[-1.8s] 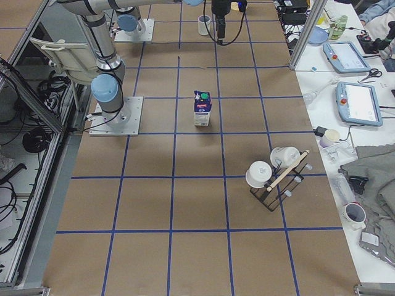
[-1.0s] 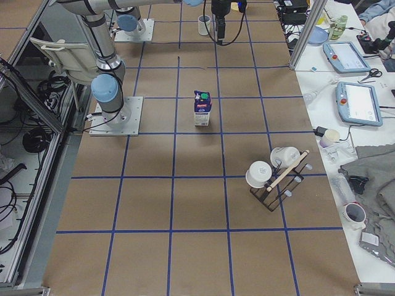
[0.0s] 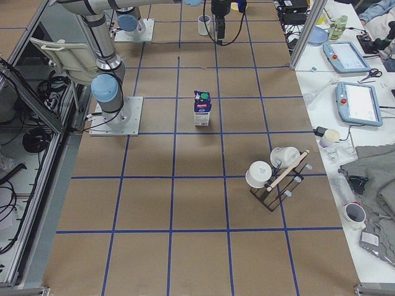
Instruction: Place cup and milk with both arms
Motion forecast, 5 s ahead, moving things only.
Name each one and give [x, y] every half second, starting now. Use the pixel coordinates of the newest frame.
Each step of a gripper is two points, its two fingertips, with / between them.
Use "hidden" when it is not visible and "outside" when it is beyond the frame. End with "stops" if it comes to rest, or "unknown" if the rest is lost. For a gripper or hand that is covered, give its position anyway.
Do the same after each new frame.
white cup: [204, 25] [204, 25] [204, 25] [204, 25] [204, 25] [204, 25] [204, 25] [207, 24] [211, 22] [214, 21] [222, 26]
robot's left gripper: outside outside outside outside outside [205, 9]/[209, 16] [203, 13]/[206, 20] [201, 17]/[204, 24] [204, 22]/[205, 23] [212, 17]/[212, 17] [219, 21]/[220, 21]

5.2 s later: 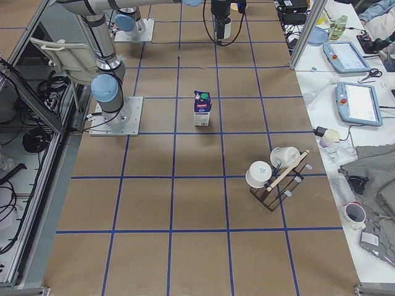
white cup: [225, 28] [229, 40] [233, 51] [235, 58] stops
blue and white milk carton: [202, 109] [202, 109] [202, 109] [202, 109] [202, 109] [202, 109] [202, 109] [202, 109] [202, 109] [207, 101] [212, 92]
robot's left gripper: [220, 25]/[221, 25] [225, 35]/[225, 36] [231, 46]/[231, 47] [231, 54]/[231, 54] [229, 53]/[233, 55] [227, 38]/[236, 44] [232, 12]/[237, 19] [225, 0]/[229, 7] outside outside outside
robot's right gripper: [218, 33]/[219, 45] [218, 33]/[219, 45] [218, 33]/[219, 45] [218, 33]/[219, 45] [218, 33]/[219, 45] [222, 42]/[224, 54] [218, 74]/[219, 88] [208, 89]/[208, 103] [205, 94]/[205, 106] [205, 97]/[206, 102] [213, 85]/[213, 90]

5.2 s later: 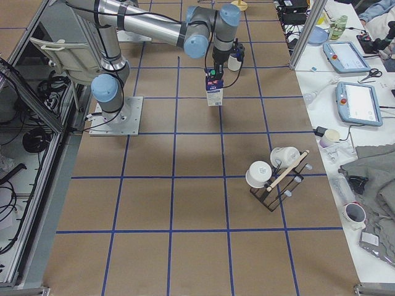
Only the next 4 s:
blue and white milk carton: [214, 88] [218, 70] [228, 62] [235, 62] stops
robot's right gripper: [215, 76]/[216, 81] [216, 53]/[216, 58] [231, 49]/[231, 53] [237, 52]/[238, 56] [237, 53]/[237, 57] [237, 53]/[238, 58] [231, 40]/[234, 51] [210, 38]/[212, 49] [213, 39]/[214, 51]

